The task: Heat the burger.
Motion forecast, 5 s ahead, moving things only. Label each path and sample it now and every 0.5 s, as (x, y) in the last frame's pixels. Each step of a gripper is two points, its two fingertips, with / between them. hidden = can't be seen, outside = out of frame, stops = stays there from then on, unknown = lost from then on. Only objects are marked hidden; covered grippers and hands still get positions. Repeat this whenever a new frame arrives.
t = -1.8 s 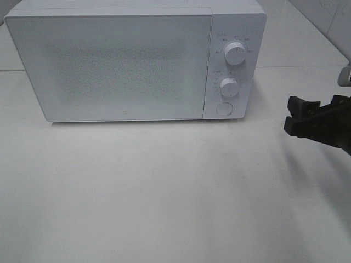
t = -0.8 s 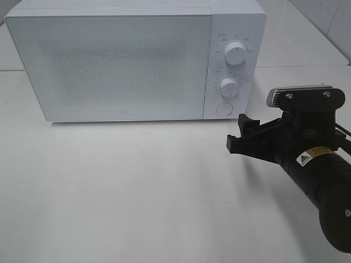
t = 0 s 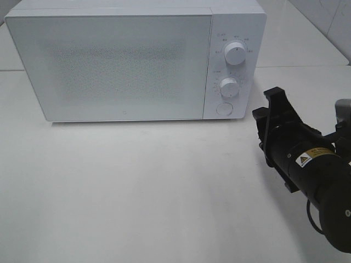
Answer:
white microwave door: (115, 67) (115, 67) (115, 67) (115, 67) (115, 67) (115, 67) (115, 67) (115, 73) (101, 97) (88, 114) (80, 121)
right gripper: (255, 115)/(256, 111) (256, 129)/(256, 125) (245, 132)/(245, 128) (236, 119)/(236, 115) (232, 116)/(232, 112) (228, 114)/(228, 110) (225, 111)/(225, 108) (224, 110)/(224, 107) stops

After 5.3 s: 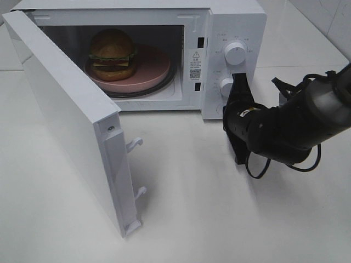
right gripper: (227, 112)/(227, 107) (220, 122)/(219, 118) (218, 134)/(216, 130) (219, 146)/(215, 142) (227, 154)/(221, 149) (234, 154)/(228, 147) (232, 144)/(228, 139) (220, 135)/(217, 132) (202, 129)/(199, 126) (183, 118)/(180, 115) (164, 113)/(161, 110)

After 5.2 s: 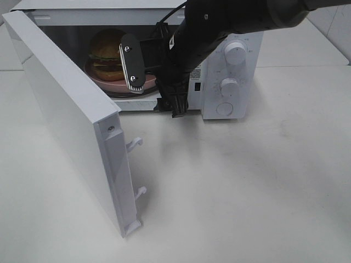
pink plate: (128, 68) (128, 68) (128, 68) (129, 70) (132, 69) (135, 68) (131, 69) (132, 75) (133, 80) (134, 86) (153, 94)
burger: (112, 55) (112, 55) (112, 55) (113, 56) (117, 56) (121, 55) (116, 54) (116, 60) (116, 66) (116, 72) (137, 77)
right gripper: (157, 111)/(154, 108) (145, 110)/(143, 98) (139, 104)/(138, 85) (140, 97)/(139, 88) (142, 94)/(141, 89) (144, 93)/(143, 88) (143, 94)/(141, 89) (146, 101)/(145, 96) (150, 108)/(148, 103) (154, 115)/(152, 110) (174, 126)/(172, 121)

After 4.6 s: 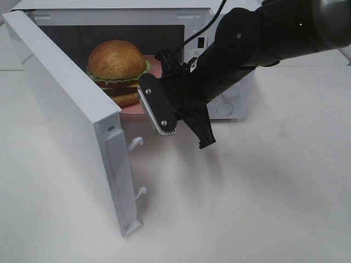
pink plate: (136, 88) (157, 95) (184, 104) (214, 119) (263, 124) (324, 121) (348, 118) hidden hidden hidden hidden
burger: (118, 74) (141, 78) (166, 84) (195, 94) (242, 95) (302, 90) (344, 90) hidden hidden hidden hidden
right gripper: (157, 118)/(155, 113) (178, 128)/(176, 122) (210, 146)/(206, 138) (242, 169)/(238, 157) (288, 179)/(284, 165) (338, 176)/(340, 162) outside outside outside outside (350, 203)/(350, 192)

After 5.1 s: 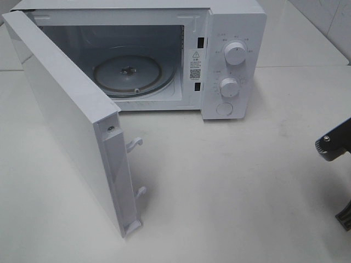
right gripper: (350, 203)/(350, 192) (350, 209)/(350, 198) (332, 216)/(337, 205) (322, 210)/(337, 198) (323, 208)/(341, 194) (331, 210)/(346, 193) (337, 211)/(350, 192) outside outside outside outside

